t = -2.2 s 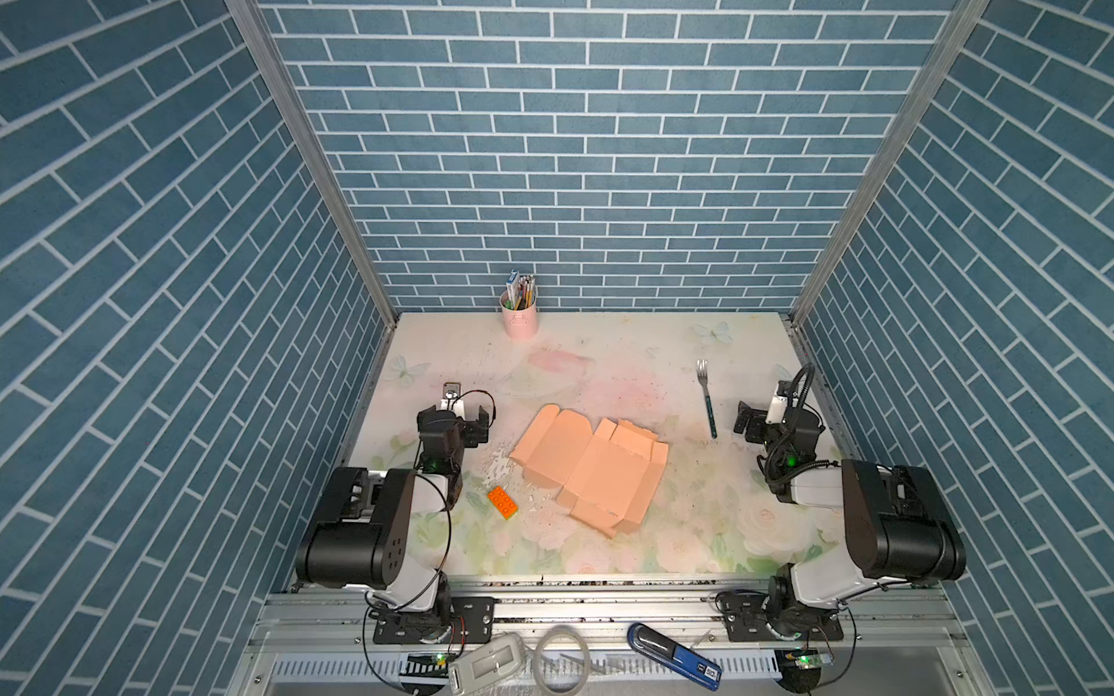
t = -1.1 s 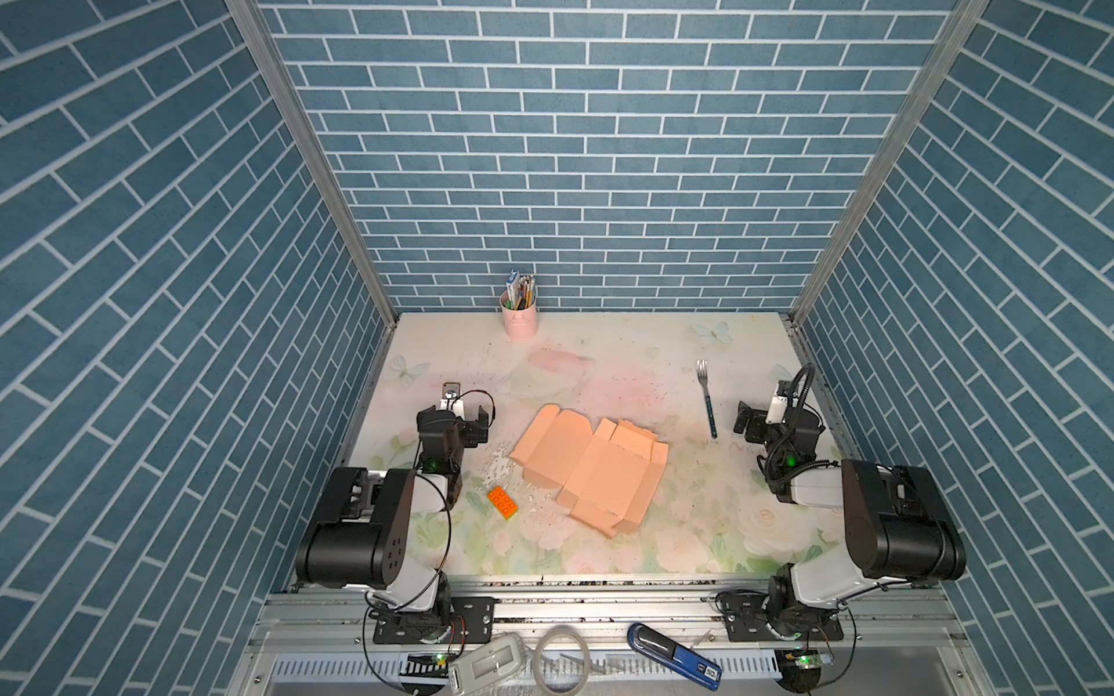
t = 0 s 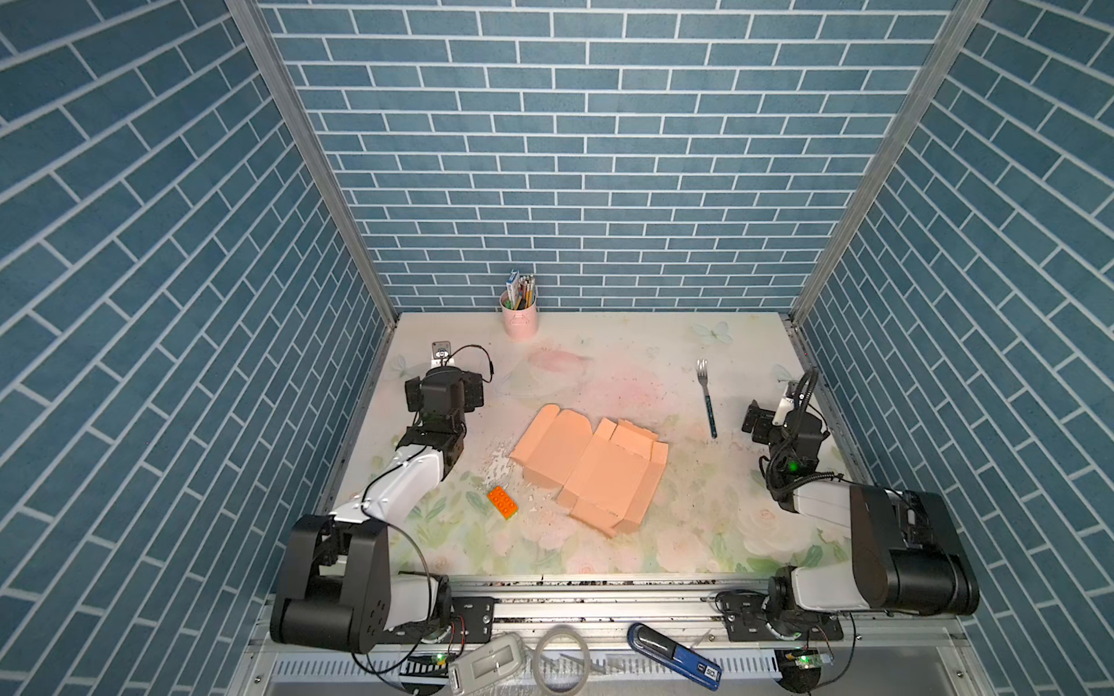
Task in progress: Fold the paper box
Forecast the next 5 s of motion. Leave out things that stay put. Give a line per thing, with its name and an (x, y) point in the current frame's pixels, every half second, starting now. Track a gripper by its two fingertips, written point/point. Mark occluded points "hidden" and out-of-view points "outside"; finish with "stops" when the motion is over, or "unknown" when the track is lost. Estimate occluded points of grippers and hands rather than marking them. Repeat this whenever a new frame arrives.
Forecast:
peach paper box: (590, 466) (590, 466) (590, 466) (590, 466) (588, 467) (582, 468) (589, 459) (598, 448) (617, 434) stops
robot's left gripper: (422, 378)/(468, 374) (462, 359)/(507, 356) (499, 370)/(542, 374) (502, 370)/(545, 375) (514, 374)/(556, 382) (520, 381)/(561, 388) (522, 382)/(563, 391) (534, 385)/(573, 401) (557, 360)/(591, 383) (587, 362)/(611, 389) (600, 362)/(617, 380)
robot's right gripper: (753, 403)/(797, 412) (734, 374)/(772, 390) (676, 436)/(703, 450) (642, 467)/(666, 479) (655, 484)/(677, 497) (630, 469)/(638, 476) (649, 462)/(649, 462) (653, 432)/(653, 432) (658, 401)/(659, 401) stops

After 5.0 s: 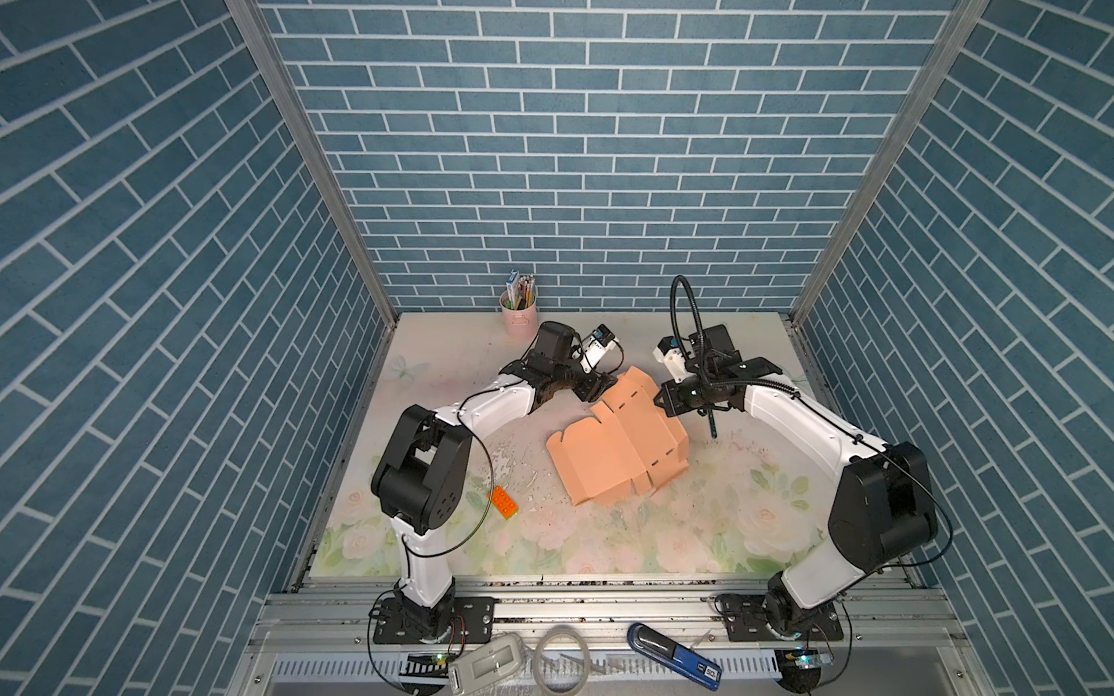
peach paper box: (621, 440) (621, 439) (620, 438) (620, 437) (621, 437) (634, 420) (633, 415) (628, 414) stops
robot's left gripper: (600, 362)/(617, 380) (603, 368)/(616, 382) (611, 375)/(617, 381) (617, 374)/(618, 374) (616, 374)/(617, 374) (598, 368)/(599, 368) (573, 378)/(574, 378) (575, 378)/(576, 378) (575, 379)/(575, 379) (575, 379)/(575, 379) (573, 388)/(574, 388)
robot's right gripper: (656, 402)/(656, 402) (657, 401)/(657, 401) (656, 400)/(657, 400) (656, 397)/(656, 397) (656, 397)/(656, 397) (677, 371)/(689, 370) (685, 392)/(700, 393) (676, 403)/(690, 403) (676, 407)/(688, 407) (679, 403)/(679, 403) (665, 409)/(666, 409)

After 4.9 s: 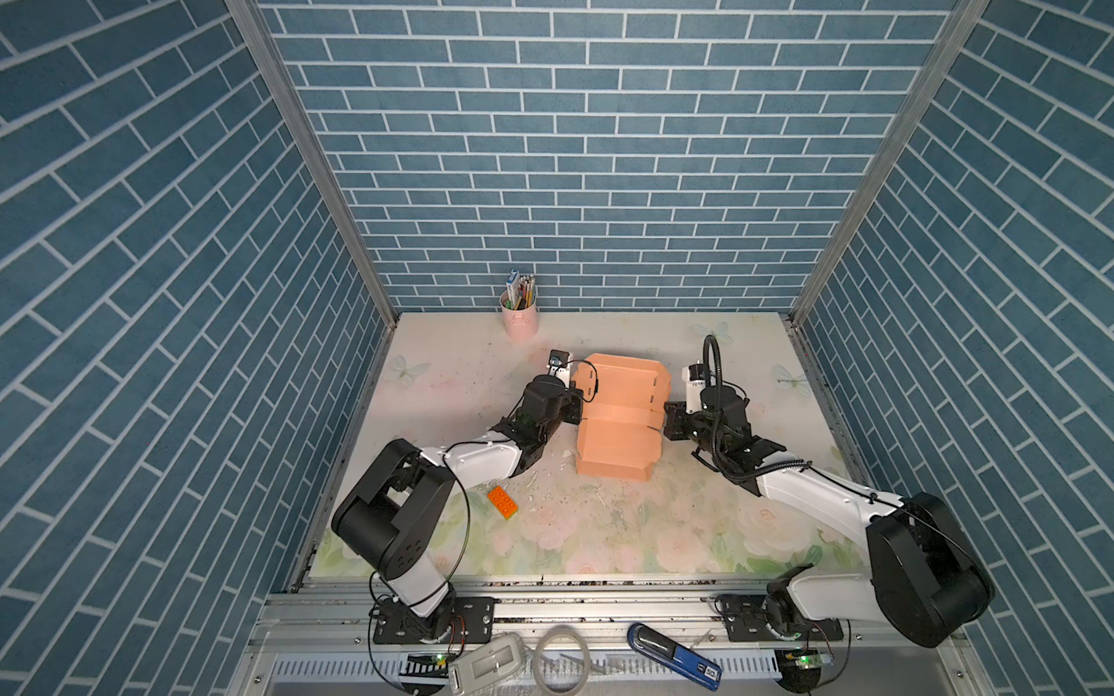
peach paper box: (620, 416) (623, 428) (626, 431) (629, 436) (631, 442) (621, 438) (603, 425) (609, 426) (612, 428) stops
robot's left gripper: (575, 384)/(575, 384) (571, 401)/(572, 401) (573, 402)/(574, 402) (575, 408)/(576, 408) (580, 413)/(580, 413) (568, 411)/(568, 411) (546, 401)/(546, 401) (553, 402)/(553, 403) (556, 404)/(556, 404) stops
robot's right gripper: (666, 405)/(666, 405) (668, 420)/(669, 420) (674, 423)/(674, 423) (664, 434)/(664, 434) (665, 439)/(665, 439) (655, 444)/(655, 444) (642, 428)/(643, 427) (661, 411)/(677, 408) (655, 418)/(667, 416) (656, 409)/(658, 409) (651, 422)/(652, 422)

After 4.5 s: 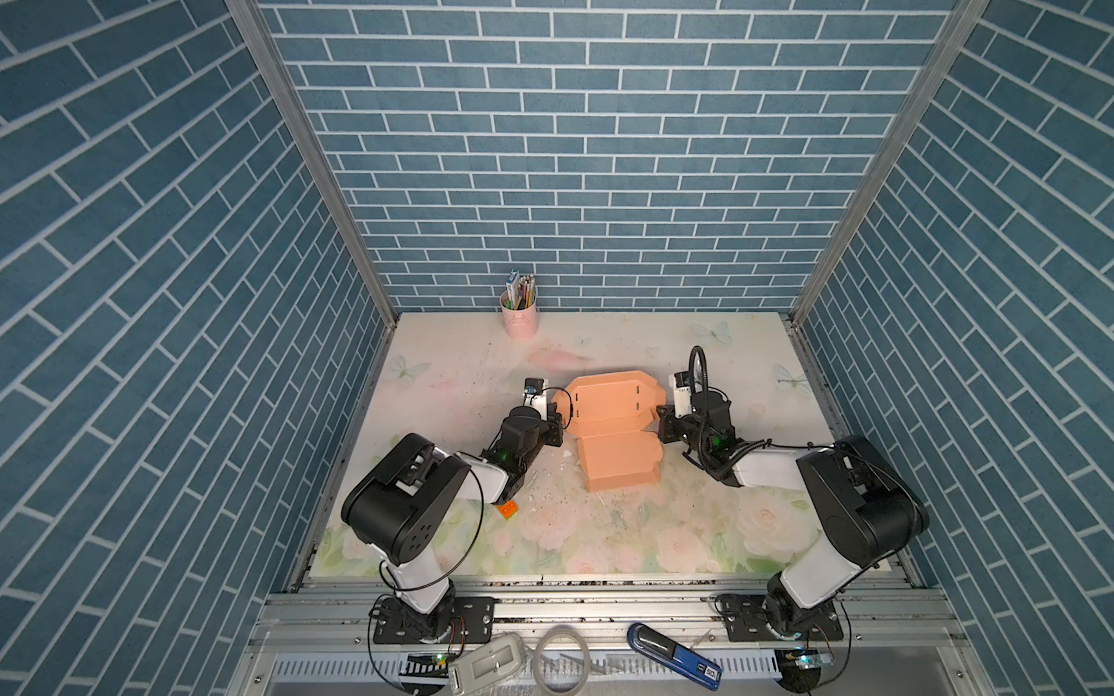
peach paper box: (616, 428) (617, 432) (617, 435) (618, 438) (616, 441) (614, 442) (613, 444) (613, 449) stops
robot's left gripper: (556, 406)/(556, 406) (561, 406)/(562, 406) (567, 407)/(567, 407) (583, 412)/(583, 412) (583, 418)/(584, 417) (589, 410)/(589, 410) (586, 412)/(587, 412) (587, 427)/(588, 427) (581, 434)/(582, 434) stops
robot's right gripper: (656, 409)/(658, 409) (651, 422)/(652, 422) (651, 428)/(651, 428) (653, 431)/(653, 431) (652, 433)/(652, 433) (647, 434)/(647, 434) (644, 435)/(645, 435) (644, 440)/(644, 440) (645, 443)/(646, 443) (655, 444)/(656, 444) (653, 449)/(671, 445)

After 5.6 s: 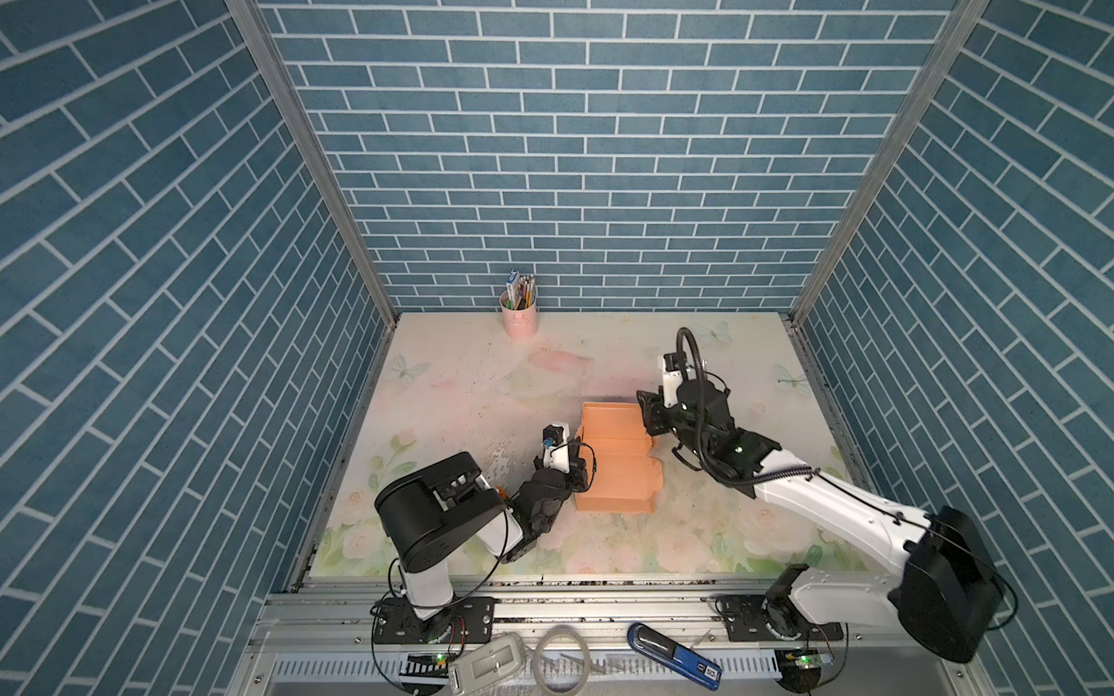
robot's right gripper: (637, 394)/(657, 390) (617, 403)/(632, 399) (626, 419)/(639, 415) (627, 422)/(640, 418) (625, 423)/(639, 418) (623, 428)/(639, 416) (637, 434)/(649, 418) (641, 432)/(650, 417) (646, 426)/(650, 419) (641, 425)/(642, 423) (641, 425)/(641, 424)

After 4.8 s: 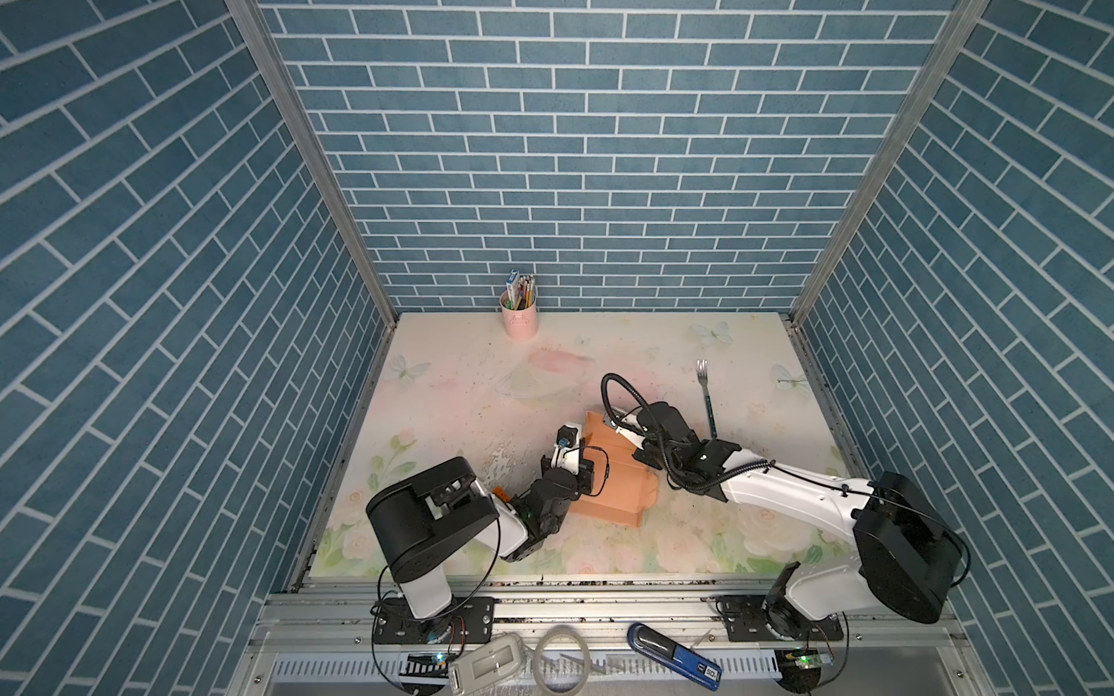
robot's left gripper: (584, 441)/(585, 441) (577, 434)/(593, 439) (534, 416)/(552, 418) (555, 426)/(571, 431) (571, 429)/(585, 437) (577, 426)/(589, 434) (580, 422)/(587, 426) (578, 419)/(589, 425) (583, 414)/(591, 418) (580, 425)/(586, 429) (580, 422)/(582, 423)

